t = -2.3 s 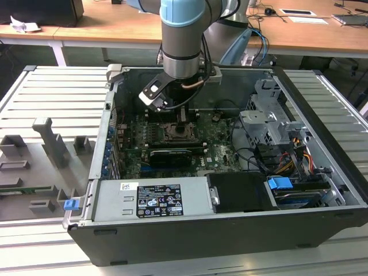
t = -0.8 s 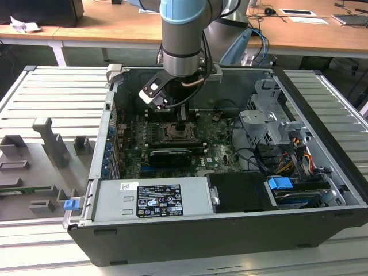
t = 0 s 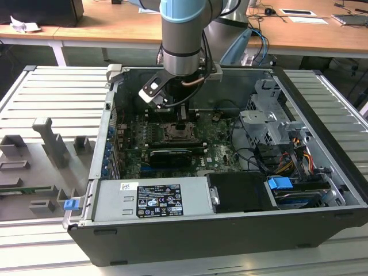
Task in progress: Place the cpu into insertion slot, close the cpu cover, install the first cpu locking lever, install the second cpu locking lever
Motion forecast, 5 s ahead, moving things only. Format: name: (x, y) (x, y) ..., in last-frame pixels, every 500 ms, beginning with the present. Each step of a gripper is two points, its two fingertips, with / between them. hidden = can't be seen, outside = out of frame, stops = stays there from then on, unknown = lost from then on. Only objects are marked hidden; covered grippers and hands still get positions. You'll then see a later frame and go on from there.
gripper: (180, 132)/(180, 131) (180, 131)/(180, 131) (180, 130)/(180, 130) (180, 128)/(180, 128) (181, 123)/(181, 122) (182, 115)/(182, 115) stops

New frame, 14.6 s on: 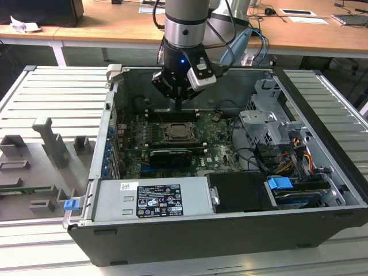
gripper: (177, 113)/(177, 113) (177, 113)/(177, 113) (176, 113)/(175, 113) (174, 113)/(173, 113) (171, 114)/(171, 114) (164, 114)/(164, 114) (158, 114)/(158, 114) (154, 116)/(154, 116) (150, 116)/(150, 116) stops

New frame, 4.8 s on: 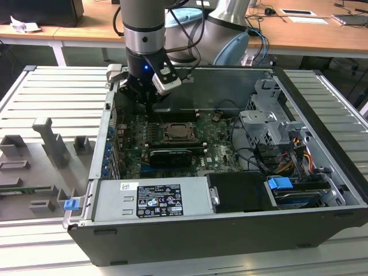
metal CPU locking lever: (157, 113) (157, 113) (157, 113) (157, 113) (157, 112) (158, 112) (160, 111) (162, 111) (165, 112) (174, 116) (176, 117)
gripper: (148, 117)/(148, 117) (148, 117)/(148, 117) (148, 115)/(148, 115) (148, 113)/(148, 113) (148, 113)/(148, 113) (152, 113)/(151, 113) (155, 113)/(155, 113) (158, 113)/(158, 113) (160, 113)/(160, 113) (163, 113)/(162, 113) (165, 113)/(165, 113)

